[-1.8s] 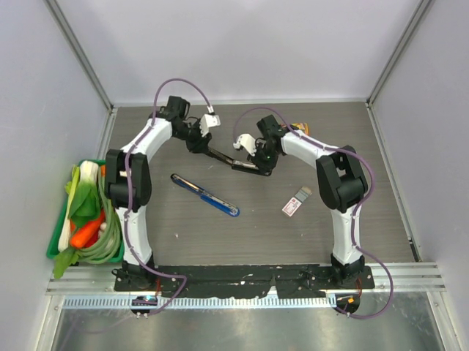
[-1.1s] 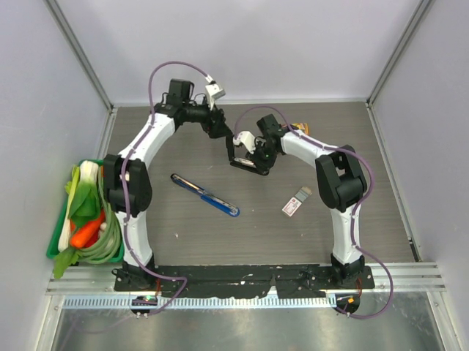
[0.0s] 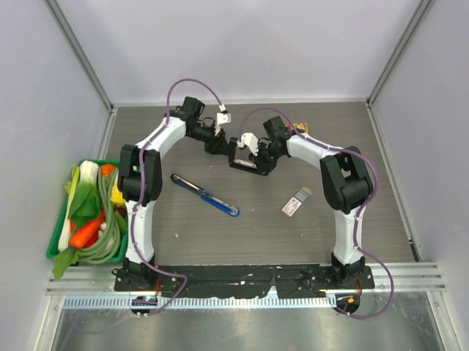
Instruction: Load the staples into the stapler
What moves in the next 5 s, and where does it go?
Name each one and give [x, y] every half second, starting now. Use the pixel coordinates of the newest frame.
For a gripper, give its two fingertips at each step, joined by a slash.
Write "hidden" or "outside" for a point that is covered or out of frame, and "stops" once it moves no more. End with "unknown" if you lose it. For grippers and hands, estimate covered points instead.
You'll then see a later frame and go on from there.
robot's left gripper: [230, 150]/[230, 154] [232, 148]/[233, 159] [235, 151]/[235, 152] [235, 152]/[236, 159] [237, 157]/[238, 165] [240, 159]/[240, 163] [238, 161]/[238, 165] [240, 165]/[240, 170] [235, 163]/[234, 173] stops
robot's right gripper: [259, 172]/[260, 168] [260, 172]/[260, 168] [261, 172]/[262, 169] [263, 173]/[264, 169] [262, 174]/[263, 170] [264, 177]/[266, 170] [283, 173]/[284, 166] [294, 162]/[296, 156] [288, 161]/[291, 156] [272, 162]/[275, 161] [260, 161]/[263, 161]

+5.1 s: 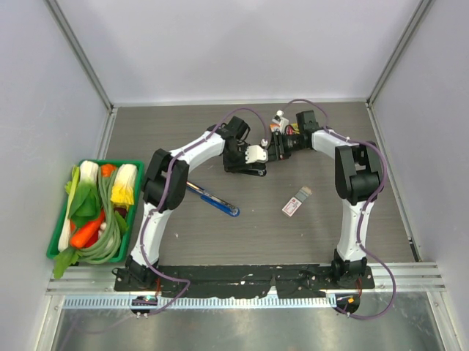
blue stapler: [206, 195] [206, 195] [206, 195] [206, 195] [206, 195] [206, 195] [208, 198] [211, 201] stops
robot's left gripper: [235, 163]/[235, 172] [235, 165]/[235, 173] [235, 164]/[236, 174] [231, 149]/[234, 169] [211, 159]/[210, 183] [218, 185]/[214, 205] [220, 198]/[219, 208] [225, 201]/[224, 209] [228, 199]/[228, 212] [228, 195]/[229, 213] [230, 177]/[232, 202]
robot's right gripper: [261, 162]/[263, 162] [261, 162]/[262, 162] [263, 166]/[266, 166] [277, 151]/[281, 149] [288, 167]/[292, 163] [306, 196]/[308, 190] [307, 193]/[310, 189] [306, 192]/[308, 190] [306, 192]/[307, 191] [305, 192]/[305, 192] [302, 179]/[302, 179]

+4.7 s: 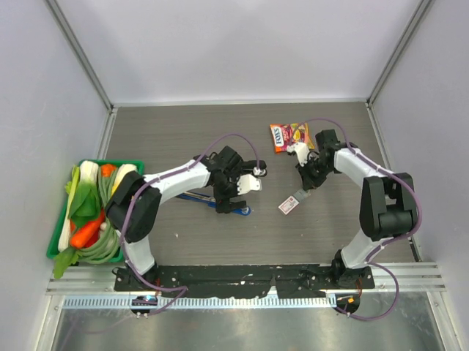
robot's left gripper: [228, 190]/[229, 212] [231, 175]/[233, 200] [230, 177]/[233, 202] [230, 177]/[233, 202] [231, 178]/[233, 202] [231, 179]/[233, 203] [237, 165]/[239, 192] [253, 158]/[251, 185] [261, 173]/[257, 191] [266, 179]/[263, 190] [266, 183]/[265, 185]
robot's right gripper: [305, 188]/[305, 188] [304, 182]/[304, 181] [307, 194]/[310, 190] [308, 196]/[311, 192] [308, 199]/[311, 195] [309, 197]/[310, 196] [302, 178]/[303, 176] [278, 187]/[279, 186] [273, 186]/[273, 185] stops

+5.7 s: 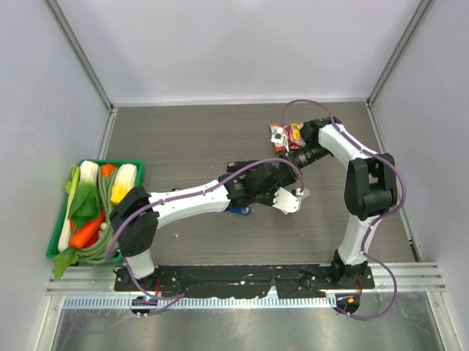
robot's left gripper: [266, 186]/[265, 188] [255, 184]/[255, 186] [235, 173]/[235, 175] [247, 189]/[247, 191] [255, 197]/[255, 198] [257, 203]/[257, 204] [258, 205]/[258, 206] [259, 210]/[259, 211] stops
robot's right gripper: [273, 188]/[273, 186] [289, 179]/[290, 176] [322, 166]/[339, 148] [310, 204]/[312, 181] [292, 200]/[290, 179] [275, 195]/[273, 180] [269, 200]/[266, 187] [266, 202]/[264, 192] [265, 204]/[264, 197] stops

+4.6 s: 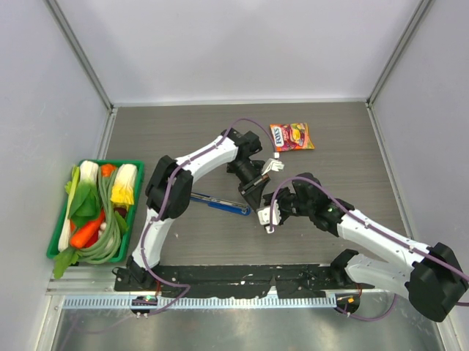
blue stapler: [213, 203] [213, 203] [213, 203] [213, 203] [214, 203] [216, 203] [227, 211] stops
silver staple strip: hidden hidden hidden hidden hidden hidden [296, 193] [295, 190] [288, 193] [260, 203] [260, 208]
robot's left gripper: [259, 211]/[259, 212] [259, 212]/[259, 212] [249, 196]/[254, 206] [225, 177]/[226, 199] [220, 192]/[217, 213] [222, 200]/[220, 206] [234, 215]/[227, 222] [243, 201]/[226, 216] [193, 176]/[192, 202] [150, 193]/[165, 213] [180, 169]/[186, 194]
robot's right gripper: [264, 203]/[263, 197] [263, 202]/[262, 198] [267, 204]/[266, 200] [280, 196]/[281, 192] [292, 185]/[294, 181] [294, 180]/[295, 176] [299, 192]/[301, 189] [299, 196]/[302, 193] [293, 201]/[295, 198] [266, 205]/[268, 202] [267, 215]/[269, 212]

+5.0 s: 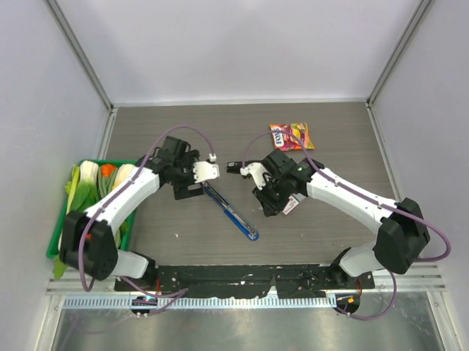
blue stapler: [229, 211] [229, 211] [229, 209] [228, 201] [227, 194] stops
silver staple strip: [260, 208] [269, 199] [275, 193] [274, 194] [272, 195] [260, 197] hidden hidden hidden hidden hidden
robot's left gripper: [186, 168]/[190, 193] [211, 177]/[201, 199] [214, 185]/[209, 192] [208, 178]/[204, 184] [206, 161]/[199, 174] [185, 152]/[187, 172] [146, 175]/[160, 193] [147, 177]/[162, 193] stops
robot's right gripper: [267, 214]/[269, 211] [277, 201]/[280, 199] [280, 199]/[283, 197] [280, 199]/[283, 197] [277, 202]/[280, 200] [264, 202]/[266, 200] [251, 214]/[253, 212] [248, 212]/[250, 209] [248, 214]/[250, 211] [251, 217]/[253, 214] [252, 215]/[254, 213]

